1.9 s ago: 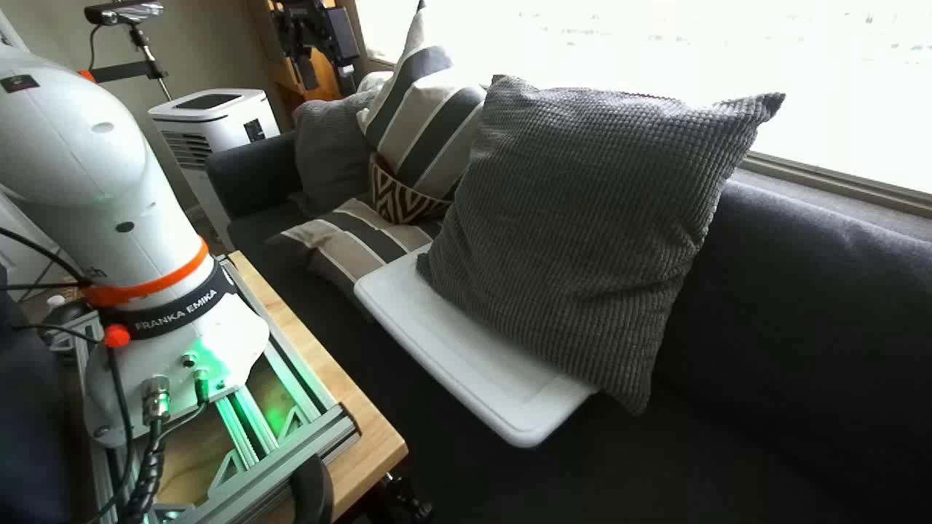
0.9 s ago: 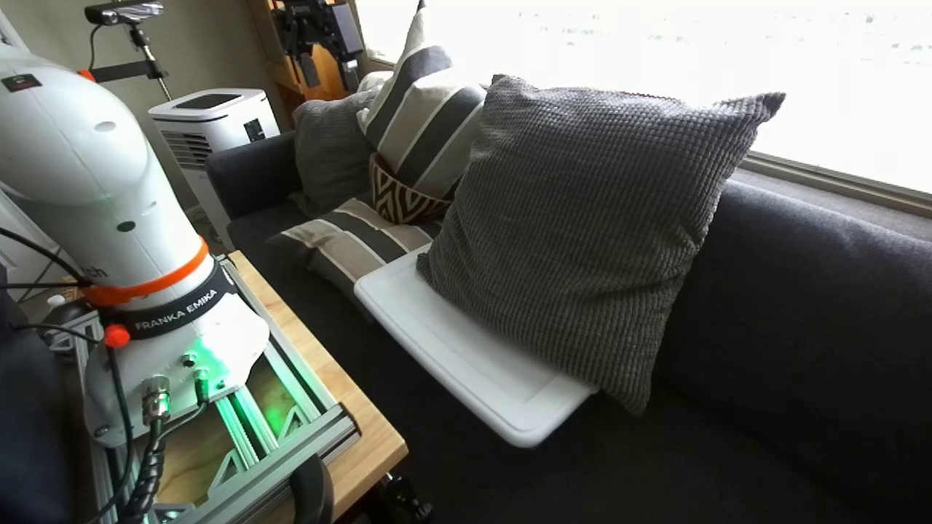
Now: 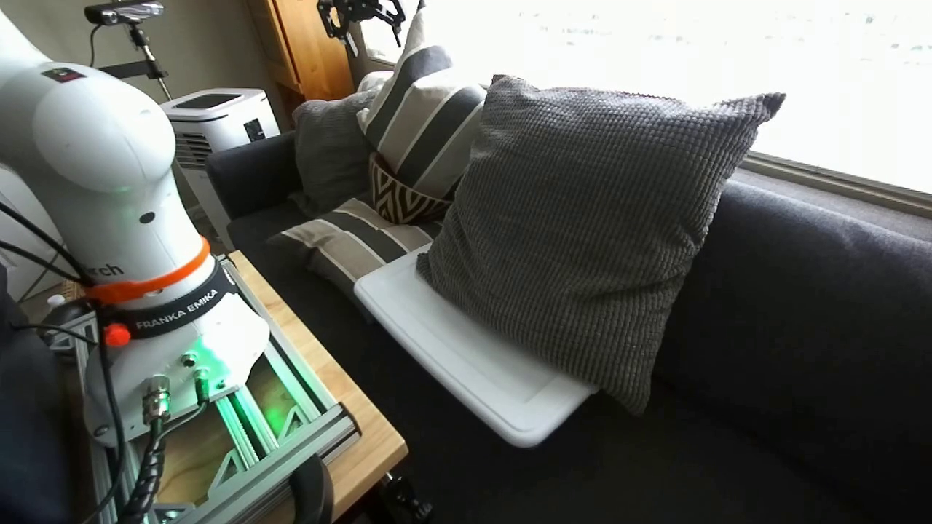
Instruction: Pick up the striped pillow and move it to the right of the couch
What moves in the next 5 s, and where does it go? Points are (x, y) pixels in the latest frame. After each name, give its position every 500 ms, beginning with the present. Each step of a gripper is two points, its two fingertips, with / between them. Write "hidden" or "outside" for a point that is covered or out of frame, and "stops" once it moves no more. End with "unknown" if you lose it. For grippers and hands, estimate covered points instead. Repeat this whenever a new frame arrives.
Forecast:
gripper: (400, 45)/(359, 55) (425, 38)/(386, 48) (438, 37)/(401, 47) (443, 44)/(408, 53) (442, 42)/(408, 51) (443, 43)/(409, 51) (453, 56)/(422, 65) (461, 67)/(435, 79) (465, 75)/(442, 89) (468, 82)/(448, 97) (464, 92)/(449, 104)

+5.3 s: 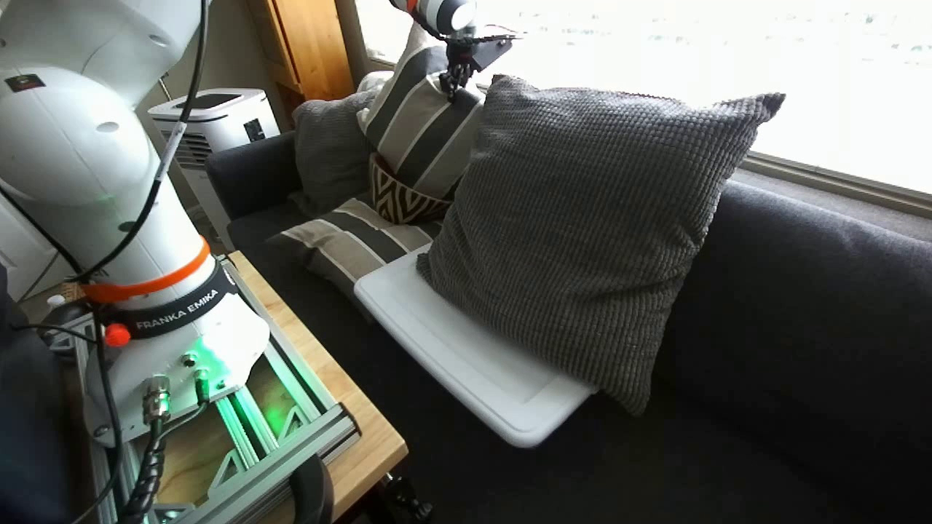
striped pillow: (428, 124) (430, 118) (431, 97) (425, 71) (401, 52) (377, 36) (412, 44) (461, 71) (502, 105) (531, 123) (535, 123)
gripper: (461, 94)/(452, 102) (456, 87)/(454, 88) (448, 47)/(446, 49) (442, 5)/(440, 7) outside outside outside outside outside outside outside

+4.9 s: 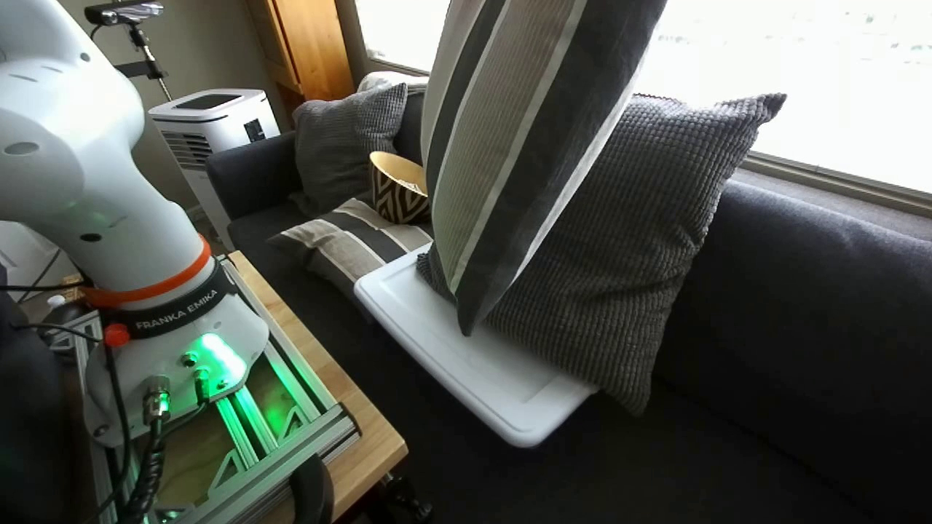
striped pillow: (533, 119) (586, 155) (663, 196) (723, 276) (757, 329) (771, 344) (777, 363) (781, 380) (794, 389) (823, 408) (859, 463)
gripper: outside outside (642, 29)/(636, 27) (741, 113)/(734, 112) (804, 193)/(797, 192) (830, 219)/(823, 218) (832, 229)/(825, 228) (857, 294)/(850, 294) (914, 305)/(906, 306) outside outside

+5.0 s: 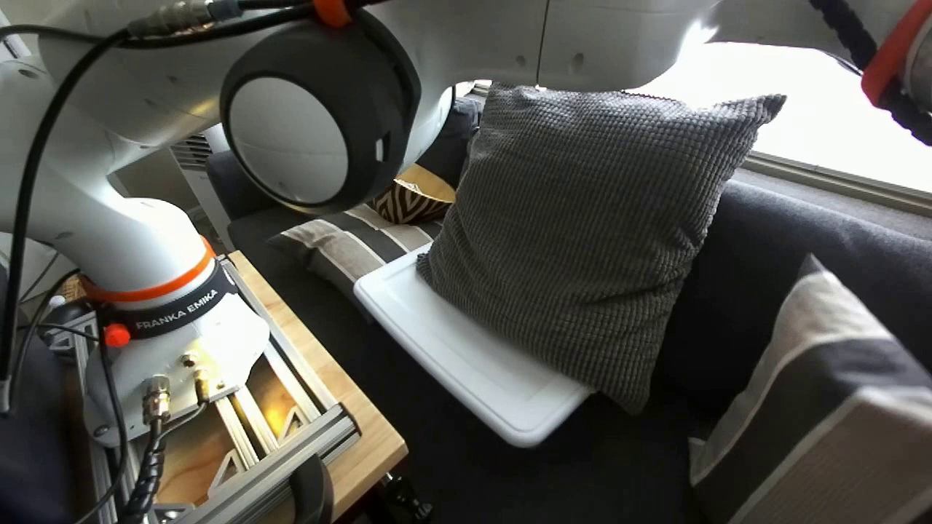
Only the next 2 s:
gripper: outside outside outside/(863, 210) outside outside

